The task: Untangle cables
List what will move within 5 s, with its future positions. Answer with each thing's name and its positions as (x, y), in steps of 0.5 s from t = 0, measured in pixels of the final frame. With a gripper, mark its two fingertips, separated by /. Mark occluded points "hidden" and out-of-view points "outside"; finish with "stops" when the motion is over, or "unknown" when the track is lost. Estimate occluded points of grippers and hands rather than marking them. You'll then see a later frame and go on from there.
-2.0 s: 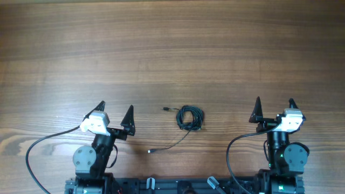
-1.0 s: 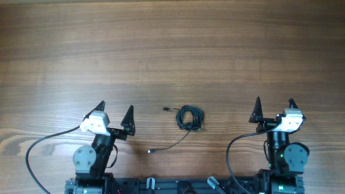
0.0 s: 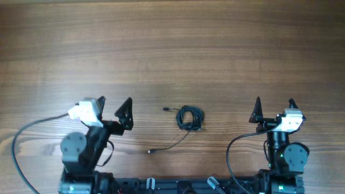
tangled black cable bundle: (188, 120) (188, 120) (188, 120) (188, 117) (187, 108) (184, 92) (183, 92) (178, 92) (158, 82) (162, 84) (165, 105)
robot's left gripper: (104, 97)/(130, 99) (139, 70)/(162, 80) (178, 92)/(193, 108) (179, 96)/(186, 112) (177, 97)/(177, 97) (157, 91)/(176, 87) (164, 88)/(173, 87) (166, 89)/(166, 89) (142, 81)/(142, 81) (148, 80)/(148, 80) (150, 106)/(159, 102)
robot's right gripper: (258, 98)/(289, 99) (258, 98)/(289, 99) (258, 98)/(289, 99) (258, 98)/(289, 99) (258, 98)/(289, 99) (258, 98)/(289, 99) (258, 98)/(289, 99) (258, 98)/(289, 99) (258, 98)/(289, 99) (243, 100)/(252, 104) (236, 99)/(255, 105)

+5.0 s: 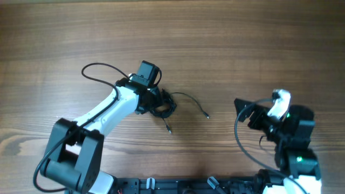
tangled black cable bundle: (165, 105) (166, 103) (165, 99) (163, 94) (163, 92) (169, 93) (176, 92) (187, 93) (177, 85) (189, 93) (200, 95)
robot's left gripper: (150, 106)/(159, 102) (151, 107)/(154, 106) (151, 104)/(151, 104) (150, 100)/(150, 100) (153, 103)/(153, 103) (157, 103)/(157, 103) (168, 98)/(168, 98) (182, 99)/(182, 99) (169, 88)/(169, 88) (186, 104)/(186, 104) (170, 96)/(189, 92)
robot's right gripper: (236, 99)/(255, 105) (226, 98)/(244, 103) (204, 112)/(219, 110) (184, 117)/(199, 109) (171, 120)/(187, 111) (176, 114)/(176, 114) (175, 102)/(175, 102) (185, 96)/(186, 97) (196, 83)/(212, 87) (191, 106)/(195, 100) (198, 91)/(200, 91)

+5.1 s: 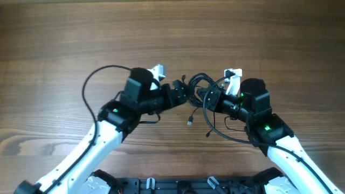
tangled black cable bundle: (202, 93) (202, 99) (194, 115) (190, 116) (178, 100) (168, 82) (176, 85) (184, 89) (182, 89) (174, 87) (167, 85)
robot's left gripper: (176, 98)/(193, 90) (175, 90)/(193, 86) (177, 102)/(189, 114) (180, 103)/(188, 112) (154, 87)/(154, 87) (162, 91)/(162, 90) (167, 84)/(168, 84) (176, 89)/(176, 89) (189, 94)/(190, 94) (184, 84)/(184, 84) (154, 79)/(154, 79)
robot's right gripper: (199, 91)/(200, 92) (200, 98)/(202, 99) (191, 115)/(192, 114) (189, 122)/(189, 121) (186, 105)/(198, 98) (165, 104)/(174, 101) (179, 99)/(180, 99) (181, 99)/(181, 99) (187, 91)/(188, 91) (191, 79)/(198, 83) (196, 96)/(204, 98)

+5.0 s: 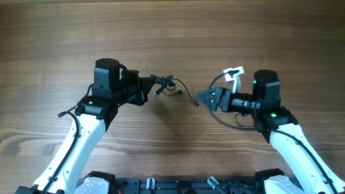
tangled black cable bundle: (167, 85) (167, 84) (167, 84) (168, 84) (173, 84) (173, 86) (171, 84) (178, 96) (185, 108) (190, 96) (189, 94)
robot's left gripper: (154, 79)/(154, 79) (154, 81)/(154, 81) (158, 83)/(158, 83) (157, 83)/(157, 83) (166, 83)/(166, 83) (163, 75)/(163, 75) (159, 75)/(159, 75) (178, 100)/(178, 100) (185, 102)/(185, 103) (168, 89)/(177, 85) (182, 96)/(185, 95)
robot's right gripper: (196, 96)/(204, 98) (182, 92)/(188, 98) (171, 92)/(173, 101) (175, 87)/(177, 100) (176, 86)/(176, 90) (201, 99)/(201, 99) (199, 93)/(215, 89) (191, 108)/(195, 96) (188, 107)/(189, 99) (194, 87)/(194, 87) (191, 85)/(191, 86)

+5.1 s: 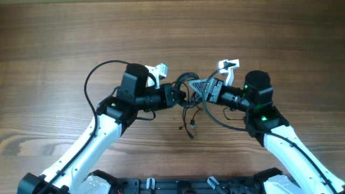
tangled black cable bundle: (188, 94) (162, 67) (163, 68) (161, 68) (162, 69) (169, 72) (173, 73) (173, 73) (170, 73) (169, 80) (178, 102)
robot's left gripper: (183, 95)/(184, 95) (156, 69)/(156, 69) (158, 72)/(158, 72) (154, 70)/(154, 70) (153, 73)/(153, 73) (166, 76)/(166, 76) (174, 82)/(174, 82) (184, 88)/(184, 88) (166, 79)/(166, 79) (161, 89)/(161, 89) (175, 89)/(172, 106)
robot's right gripper: (190, 83)/(194, 85) (187, 99)/(195, 88) (179, 93)/(188, 76) (157, 103)/(158, 103) (168, 90)/(168, 89) (170, 86)/(170, 86) (178, 79)/(178, 79) (175, 73)/(175, 73) (180, 78)/(187, 72) (197, 79)/(202, 66) (185, 89)/(186, 89)

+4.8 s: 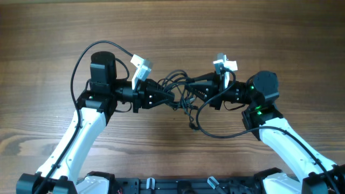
tangled black cable bundle: (178, 92) (178, 116) (178, 118) (178, 114) (169, 103) (153, 91) (137, 79) (140, 80) (156, 90) (168, 95) (177, 93)
robot's left gripper: (173, 97)/(173, 97) (160, 75)/(158, 95) (176, 86)/(180, 93) (159, 84)/(166, 94) (166, 93)/(172, 102) (167, 99)/(174, 106) (133, 75)/(133, 75) (148, 81)/(148, 81) (160, 90)/(160, 90) (155, 87)/(155, 87) (125, 73)/(139, 75)
robot's right gripper: (186, 86)/(186, 83) (186, 107)/(186, 107) (187, 111)/(187, 111) (185, 103)/(185, 102) (184, 104)/(184, 104) (185, 105)/(185, 105) (185, 103)/(186, 103) (179, 79)/(184, 87) (172, 72)/(173, 84) (176, 79)/(176, 80) (181, 85)/(181, 85)

